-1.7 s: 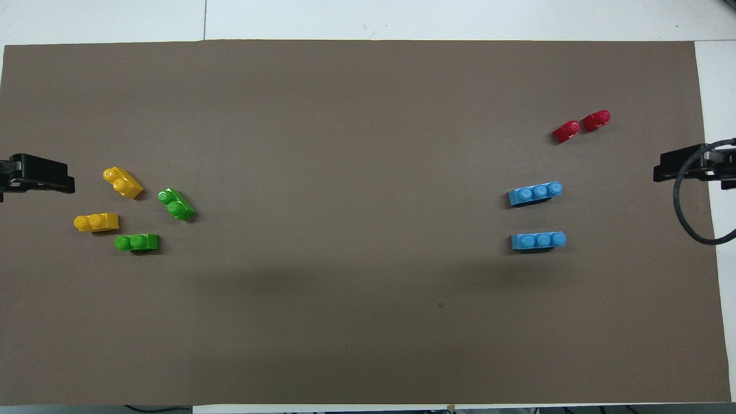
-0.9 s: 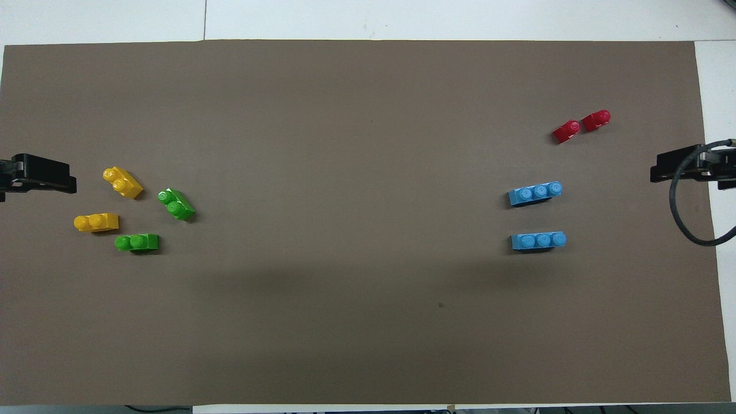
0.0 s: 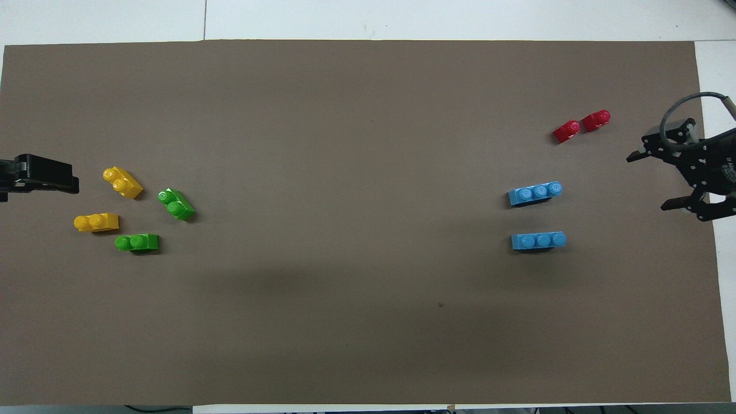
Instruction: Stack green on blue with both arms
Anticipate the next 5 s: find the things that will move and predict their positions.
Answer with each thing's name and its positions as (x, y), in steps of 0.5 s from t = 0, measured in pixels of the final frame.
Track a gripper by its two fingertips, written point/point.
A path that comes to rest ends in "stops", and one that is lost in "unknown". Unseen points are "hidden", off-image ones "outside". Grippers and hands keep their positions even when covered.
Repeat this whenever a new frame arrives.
green brick: (176, 205) (176, 205) (176, 205) (176, 205) (176, 205) (176, 205) (176, 205) (177, 204) (173, 198) (159, 184) (160, 182)
long blue brick: (535, 193) (535, 193) (535, 193) (535, 193) (535, 193) (535, 193) (535, 193) (535, 193) (537, 196) (538, 198) (519, 191)
robot's left gripper: (70, 185)/(2, 194) (84, 198)/(19, 211) (109, 201)/(57, 232) (137, 190)/(101, 226) (165, 181)/(137, 216) (172, 177)/(146, 211) (179, 179)/(154, 212) (177, 186)/(162, 205) (174, 187)/(165, 199) (151, 168)/(142, 182) (158, 168)/(151, 186)
robot's right gripper: (665, 202)/(632, 159) (612, 193)/(597, 146) (586, 193)/(573, 150) (575, 210)/(561, 169) (571, 211)/(555, 171) (567, 205)/(553, 167) (556, 205)/(541, 167) (555, 206)/(541, 172) (545, 200)/(539, 187) (547, 199)/(540, 186) (524, 190)/(518, 176)

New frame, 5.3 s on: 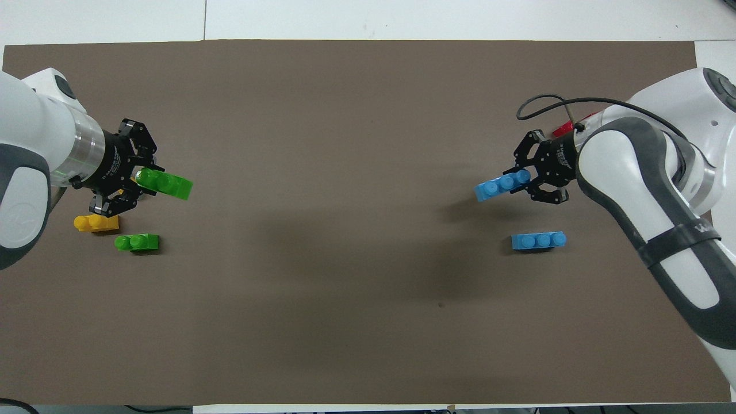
green brick: (164, 184) (195, 195) (260, 202) (310, 208) (334, 211) (356, 213) (369, 212) (374, 213) (377, 213) hidden (377, 213)
long blue brick: (503, 185) (400, 201) (396, 207) (384, 212) stops
robot's left gripper: (156, 175)/(151, 195) (184, 183)/(181, 203) (243, 191)/(243, 211) (293, 197)/(294, 215) (322, 199)/(323, 216) (342, 205)/(343, 221) (354, 204)/(356, 220) (360, 207)/(361, 222) (362, 204)/(363, 219) (362, 203)/(363, 219) (351, 182)/(351, 224)
robot's right gripper: (472, 195)/(467, 180) (410, 207)/(407, 191) (406, 213)/(405, 198) (392, 220)/(392, 205) stops

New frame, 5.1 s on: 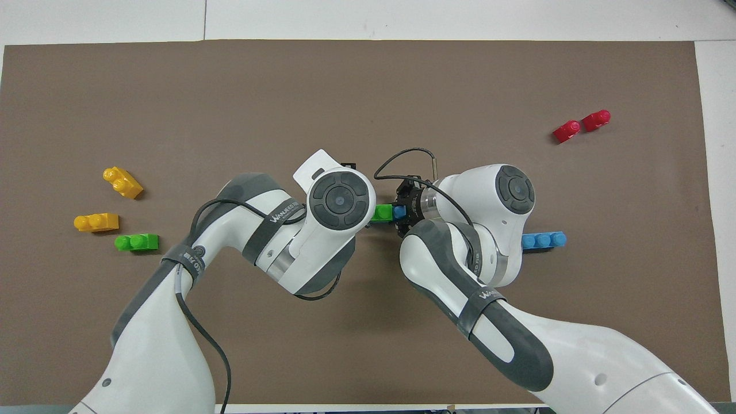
robot's left gripper: (348, 180)/(347, 222) (307, 165)/(299, 208) (253, 147)/(235, 190) (199, 151)/(166, 190) (125, 171)/(76, 201) (80, 180)/(22, 200) (63, 185)/outside (75, 180)/(12, 189) (80, 175)/(19, 183) (75, 172)/(13, 180) (73, 170)/(11, 178)
robot's right gripper: (393, 221)/(392, 206) (395, 231)/(393, 202) (395, 238)/(392, 199) (397, 237)/(395, 197) (418, 229)/(415, 190) (458, 216)/(450, 177) (513, 203)/(494, 166) (561, 197)/(532, 163) (612, 187)/(566, 166) (655, 186)/(600, 180) (668, 178)/(608, 179)

